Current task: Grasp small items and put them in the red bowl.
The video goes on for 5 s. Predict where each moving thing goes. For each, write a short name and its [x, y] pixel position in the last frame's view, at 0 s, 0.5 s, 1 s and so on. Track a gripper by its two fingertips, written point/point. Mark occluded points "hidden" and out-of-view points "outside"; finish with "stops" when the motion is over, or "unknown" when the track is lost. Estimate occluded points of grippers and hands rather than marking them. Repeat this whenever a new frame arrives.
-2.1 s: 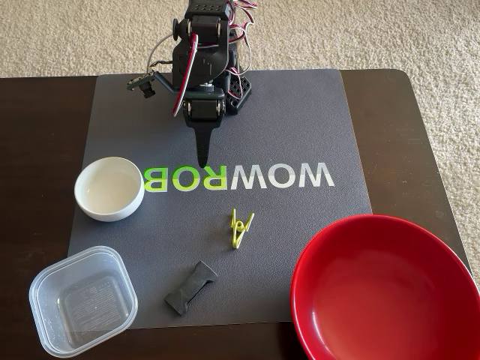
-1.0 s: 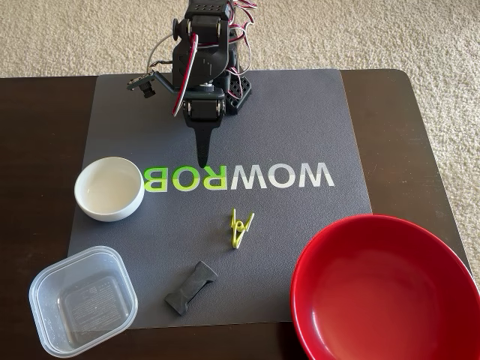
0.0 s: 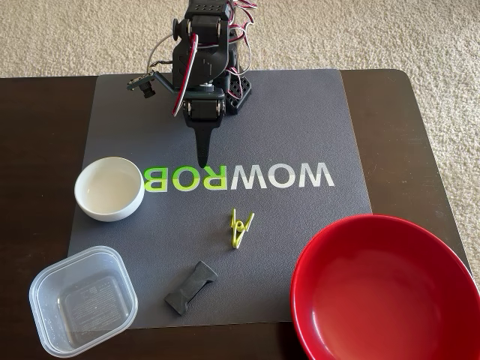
yellow wire clip: [241, 228] [241, 228] [241, 228] [241, 228] [241, 228] [240, 228] [237, 219] [247, 180] [246, 173] [240, 175] [234, 168]
robot gripper: [203, 164]/[203, 167] [203, 164]/[203, 167] [203, 164]/[203, 167] [216, 160]/[232, 164] [227, 170]/[257, 177] [220, 225]/[241, 240] [224, 222]/[233, 233] [225, 192]/[233, 201] [245, 169]/[266, 187] [235, 165]/[255, 182] [230, 164]/[245, 179]

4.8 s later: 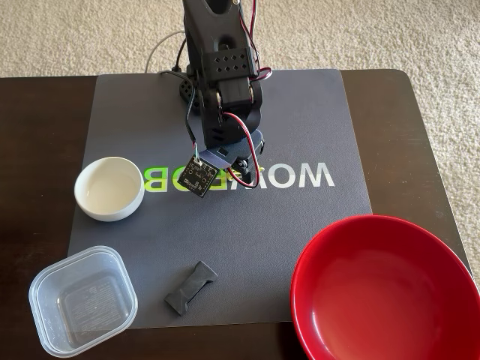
yellow wire clip: [232, 173] [237, 160] [252, 164] [313, 199] [373, 268] [396, 333] [399, 341] stops
clear plastic container: [83, 301] [83, 301] [83, 301] [83, 301] [83, 301] [83, 301] [83, 301] [83, 301] [72, 298] [213, 276] [384, 276]
robot gripper: [230, 167]/[248, 184] [230, 158]/[239, 168] [237, 169]/[242, 175] [291, 209]/[298, 211] [353, 275]/[372, 284] [313, 252]/[339, 284] [127, 232]/[102, 267] [91, 249]/[75, 273] [91, 257]/[86, 272] [207, 241]/[209, 250] [340, 238]/[358, 251]

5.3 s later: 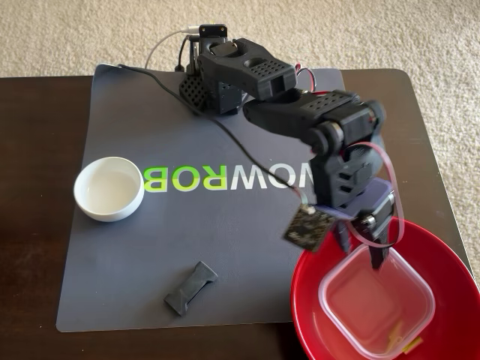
dark gray buckle-shaped piece: [191, 288] [191, 288] [191, 288] [191, 288] [186, 284] [213, 271] [364, 255] [381, 305] [391, 335] stops
robot gripper: [347, 253]/[377, 269] [246, 241]/[265, 280] [219, 257]/[238, 286] [192, 273]/[211, 291] [188, 277]/[199, 289] [215, 264]/[226, 274] [342, 232]/[356, 243] [261, 211]/[275, 245] [187, 188]/[204, 226] [138, 174]/[161, 195] [121, 183]/[140, 197]

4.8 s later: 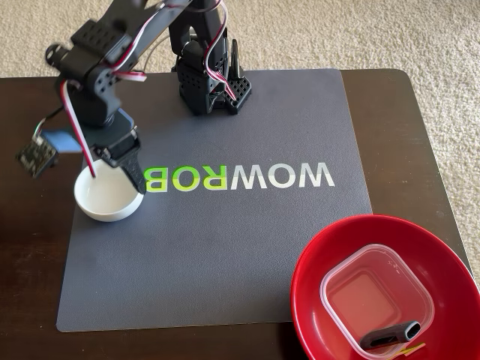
clear plastic container: [377, 301] [377, 301] [377, 301] [377, 301] [377, 301] [377, 301] [384, 306] [389, 310] stops
small white bowl: [109, 189] [107, 188] [105, 186] [129, 193] [232, 212] [331, 248] [384, 300] [403, 323] stops
robot gripper: [121, 178]/[143, 193] [121, 190]/[135, 203] [120, 202]/[128, 213] [147, 210]/[154, 220] [259, 219]/[268, 230] [358, 243]/[374, 257] [402, 284]/[443, 291] [362, 266]/[404, 268] [274, 204]/[292, 208] [202, 157]/[201, 161] [200, 164]/[199, 168]

